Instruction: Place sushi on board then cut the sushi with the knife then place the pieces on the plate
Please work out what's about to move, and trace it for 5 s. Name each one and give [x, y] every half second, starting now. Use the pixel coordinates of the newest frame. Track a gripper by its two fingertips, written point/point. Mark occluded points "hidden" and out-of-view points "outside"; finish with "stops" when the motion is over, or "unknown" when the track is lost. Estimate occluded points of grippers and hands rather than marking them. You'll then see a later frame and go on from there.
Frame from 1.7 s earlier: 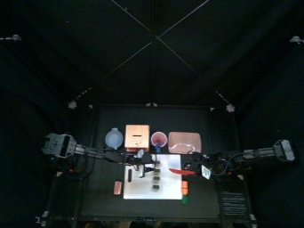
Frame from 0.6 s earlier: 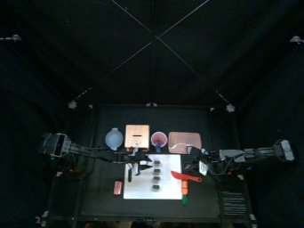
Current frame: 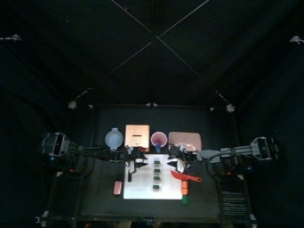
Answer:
sushi roll piece: [157, 163] [157, 163] [157, 163] [164, 158] [175, 150] [177, 144] stops
left gripper: [148, 159]/[148, 164] [146, 158]/[146, 164] [143, 158]/[144, 163] stops
right gripper: [168, 158]/[167, 164] [162, 159]/[161, 165] [156, 160]/[156, 166] [163, 156]/[163, 160] [174, 148]/[174, 152] [175, 141]/[176, 147] [167, 151]/[167, 159] [160, 162]/[160, 169] [158, 166]/[157, 173] [156, 168]/[156, 174] [156, 168]/[157, 173]

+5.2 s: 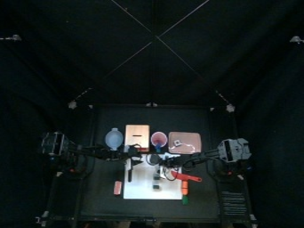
sushi roll piece: [158, 170] [161, 166] [161, 167] [160, 167] [160, 167] [159, 168] [159, 168] [165, 165] [178, 155] [185, 148] hidden
right gripper: [157, 168]/[157, 173] [160, 164]/[160, 168] [160, 164]/[160, 168] [159, 164]/[159, 169] [159, 165]/[159, 169] [158, 166]/[158, 171] [158, 166]/[158, 171] [164, 163]/[164, 168] [176, 153]/[176, 157] [182, 146]/[183, 152] [173, 153]/[173, 160]

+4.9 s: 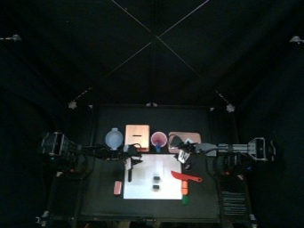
sushi roll piece: [156, 179] [156, 179] [156, 179] [159, 175] [167, 164] [182, 145] [185, 140] stops
right gripper: [175, 149]/[175, 157] [164, 165]/[164, 172] [156, 175]/[157, 181] [158, 173]/[159, 178] [166, 162]/[167, 167] [180, 143]/[182, 147] [183, 138]/[184, 144] [173, 152]/[173, 159] [162, 172]/[162, 179] [159, 178]/[159, 185] [158, 181]/[159, 186]

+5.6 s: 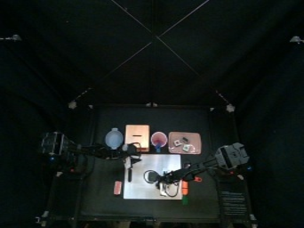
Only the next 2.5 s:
sushi roll piece: [158, 186] [177, 162] [193, 144] [193, 143] [192, 142] hidden
right gripper: [156, 183]/[158, 188] [176, 160]/[177, 165] [191, 142]/[192, 147] [190, 141]/[192, 146] [186, 141]/[187, 148] [181, 143]/[181, 149]

